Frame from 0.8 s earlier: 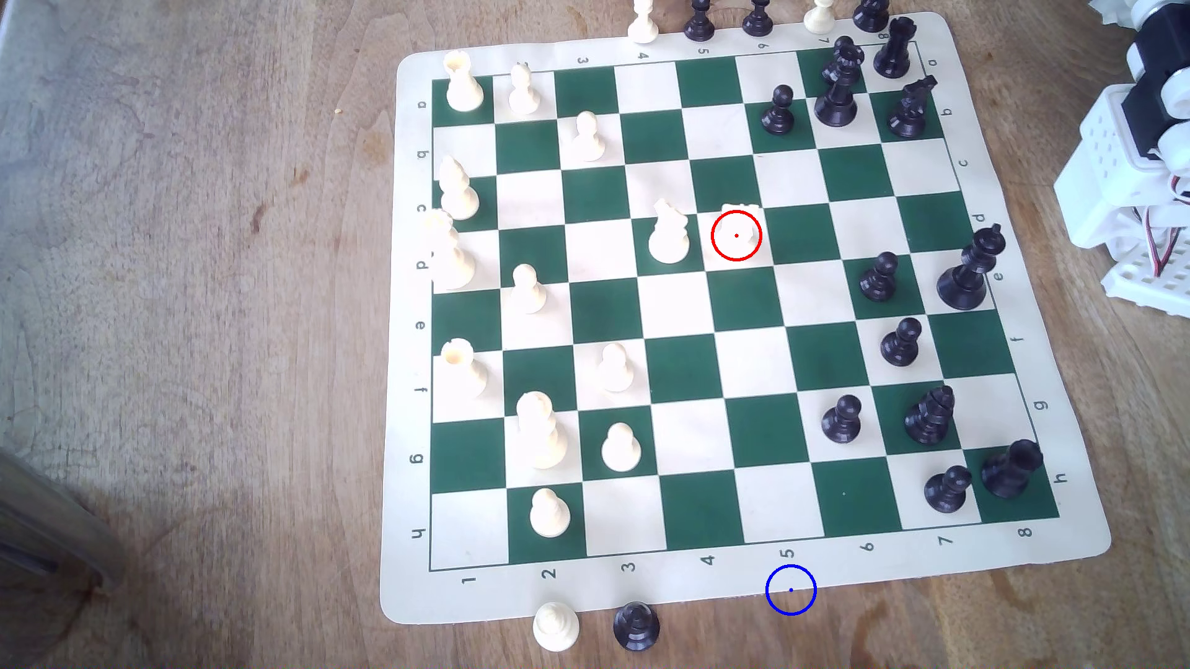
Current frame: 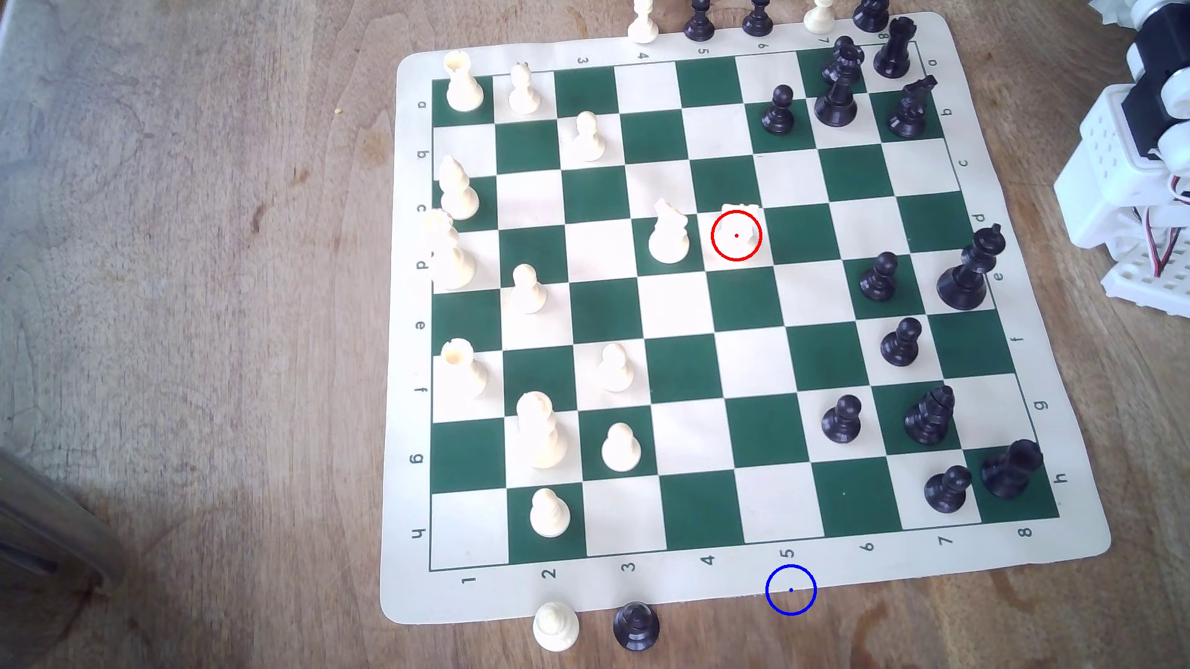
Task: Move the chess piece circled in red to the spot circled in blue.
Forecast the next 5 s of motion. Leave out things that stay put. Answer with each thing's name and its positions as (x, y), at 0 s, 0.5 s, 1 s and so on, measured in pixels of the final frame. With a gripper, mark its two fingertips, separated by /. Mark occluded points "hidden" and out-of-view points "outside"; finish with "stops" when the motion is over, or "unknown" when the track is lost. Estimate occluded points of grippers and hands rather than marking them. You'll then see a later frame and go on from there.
white knight chess piece: (738, 232) (738, 232) (738, 232) (738, 232) (738, 232) (738, 232) (738, 232) (737, 230) (736, 229) (769, 211) (819, 429)
gripper: outside outside outside (784, 91)/(781, 67) (740, 197)/(739, 178) (727, 215)/(727, 195) (731, 221)/(731, 200) (734, 228)/(734, 210) (730, 233)/(730, 229) (760, 190)/(760, 185) (845, 447)/(841, 441)

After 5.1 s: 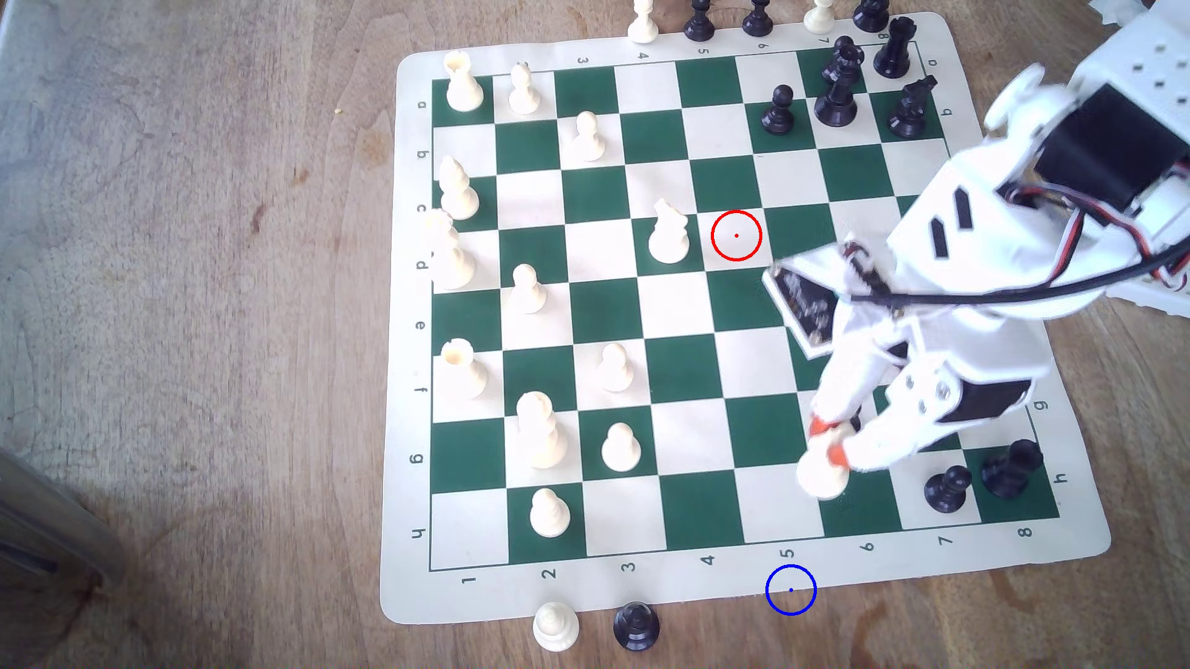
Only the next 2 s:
white knight chess piece: (826, 463) (775, 550) (792, 582) stops
gripper: (841, 472)/(837, 466) (789, 562)/(785, 556) (816, 587)/(811, 581) (815, 594)/(810, 588) (829, 580)/(808, 553)

